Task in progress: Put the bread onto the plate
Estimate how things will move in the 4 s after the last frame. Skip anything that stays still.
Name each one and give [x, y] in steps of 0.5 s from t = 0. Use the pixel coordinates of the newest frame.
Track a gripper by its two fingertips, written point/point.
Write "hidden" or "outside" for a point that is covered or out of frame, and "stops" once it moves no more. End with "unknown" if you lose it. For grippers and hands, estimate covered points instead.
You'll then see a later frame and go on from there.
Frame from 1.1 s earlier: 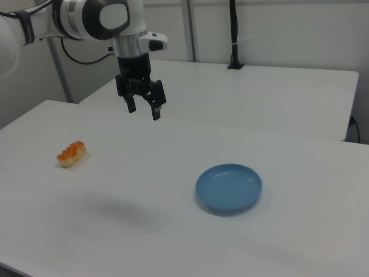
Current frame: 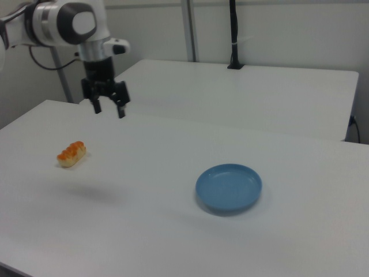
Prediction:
bread with orange top: [72, 154] [72, 154] [72, 153] [74, 151] [83, 137] [122, 145] [178, 164] [232, 182] [231, 182]
gripper: [123, 117]/[101, 113] [88, 133]/[71, 129] [70, 151]/[53, 147] [74, 156]/[62, 153] [71, 144]/[63, 144] [143, 126]/[133, 127] [227, 157]/[215, 157] [238, 179]/[223, 179] [220, 148]/[197, 144]

